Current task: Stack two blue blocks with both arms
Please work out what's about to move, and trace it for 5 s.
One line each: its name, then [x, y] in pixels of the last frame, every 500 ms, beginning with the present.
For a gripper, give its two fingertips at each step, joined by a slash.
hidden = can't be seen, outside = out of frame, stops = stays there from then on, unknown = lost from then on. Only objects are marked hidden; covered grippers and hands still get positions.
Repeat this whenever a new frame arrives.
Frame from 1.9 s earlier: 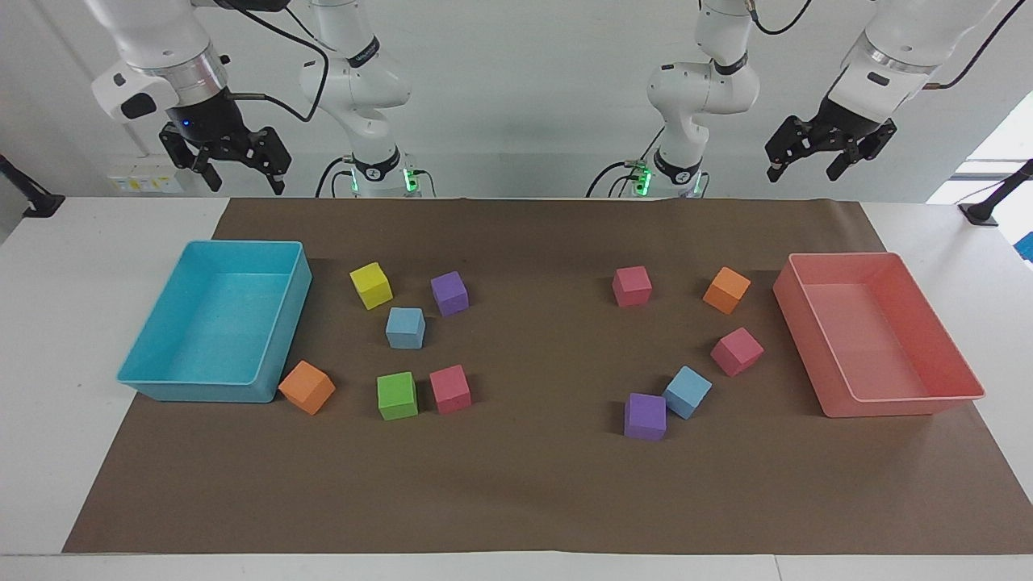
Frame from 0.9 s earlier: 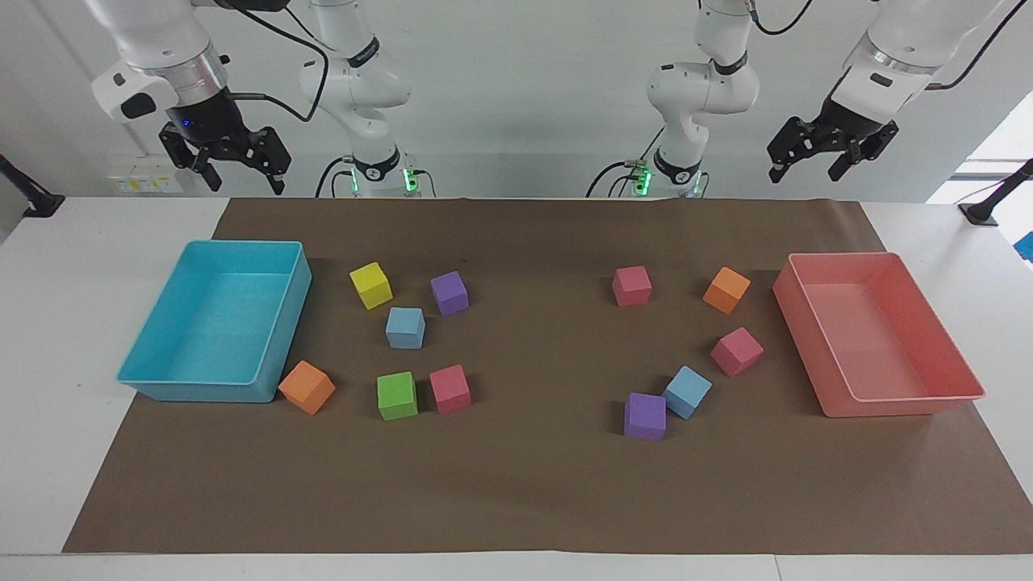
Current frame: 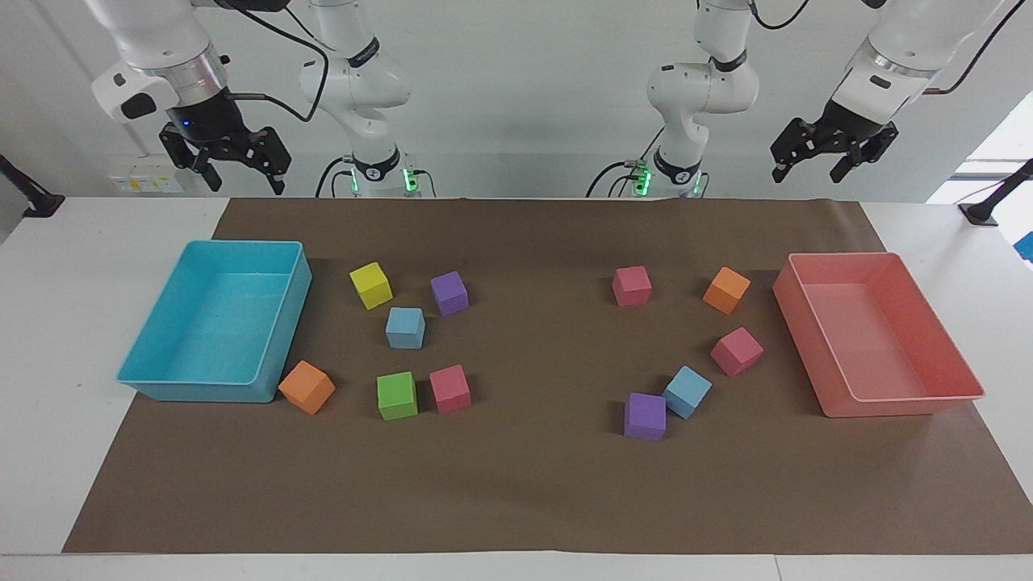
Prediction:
robot's right gripper: [219, 187]/[278, 190] [216, 188]/[275, 192] [259, 213]/[317, 214] [306, 253]/[361, 250] [343, 295]/[393, 293] [368, 316]/[415, 313] [379, 327]/[423, 323] [382, 332]/[424, 328] [382, 330]/[423, 327] [391, 334]/[418, 332] [388, 323]/[417, 320]

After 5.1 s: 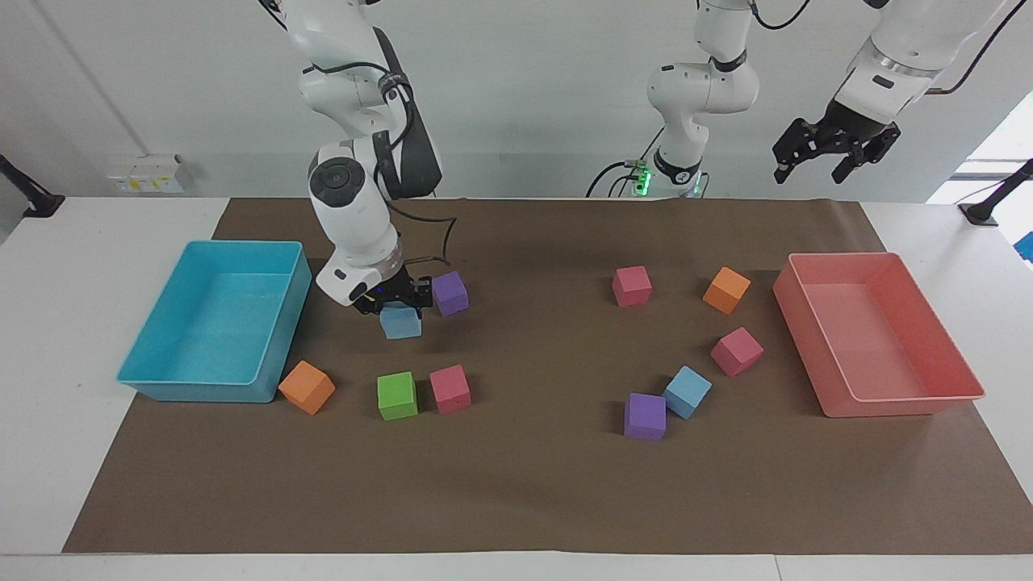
blue block: [400, 318] [457, 311] [520, 323] [544, 333] [554, 336] stops
robot's left gripper: [783, 179]/[837, 178] [783, 179]/[837, 178] [783, 179]/[837, 178] [783, 179]/[837, 178] [783, 179]/[837, 178] [783, 179]/[837, 178] [773, 178]/[827, 178] [772, 178]/[827, 178] [776, 205]/[833, 207] [748, 266]/[806, 273] [692, 331]/[745, 344]
robot's right gripper: [388, 320]/[418, 317] [441, 312]/[472, 310] [504, 323]/[533, 323] [534, 336]/[562, 336] [539, 339]/[567, 339] [539, 339]/[567, 338] [534, 337]/[576, 335] [531, 322]/[578, 319] [526, 317]/[572, 309] [511, 333]/[544, 322] [521, 328]/[522, 328]

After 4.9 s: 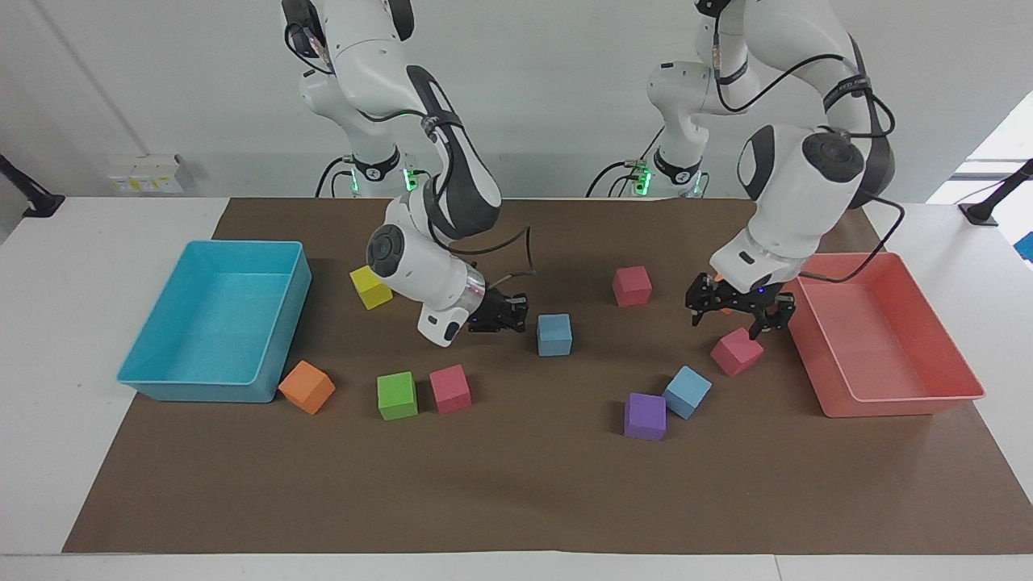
blue block: [686, 391] [686, 391] [686, 391] [686, 391] [686, 391] [688, 360] [628, 344] [583, 329] [563, 321] stops
robot's left gripper: [701, 322]/[754, 334] [675, 366]/[723, 380] [661, 378]/[707, 395] [660, 384]/[705, 402] [672, 389]/[701, 401] [672, 359]/[703, 367] [612, 345]/[642, 348] [568, 333]/[597, 334] [550, 325]/[578, 326] stops

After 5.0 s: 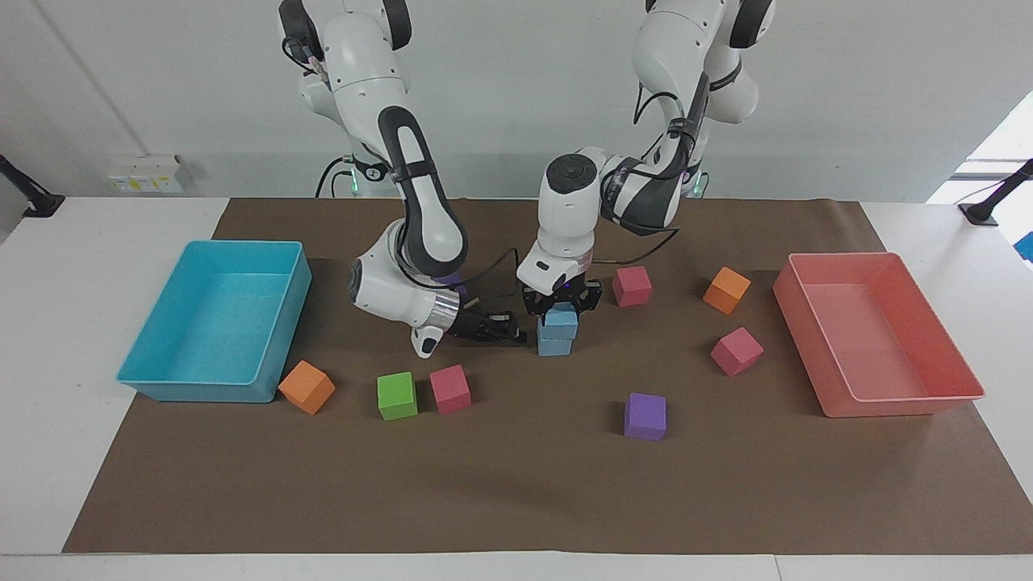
robot's left gripper: [545, 325]/[573, 322] [542, 323]/[569, 320] [543, 323]/[570, 320] [539, 323]/[574, 319] [542, 324]/[587, 318] [605, 300]/[653, 297] [678, 272]/[728, 274] [759, 241]/[814, 245] [805, 216]/[865, 221] stops
robot's right gripper: [524, 340]/[524, 340] [524, 340]/[524, 340] [524, 340]/[524, 340] [524, 340]/[524, 340] [525, 339]/[525, 339] [525, 340]/[526, 339] [511, 340]/[511, 340] [463, 346]/[478, 339] [400, 342]/[446, 326] [343, 321]/[395, 312] [278, 293]/[334, 290]

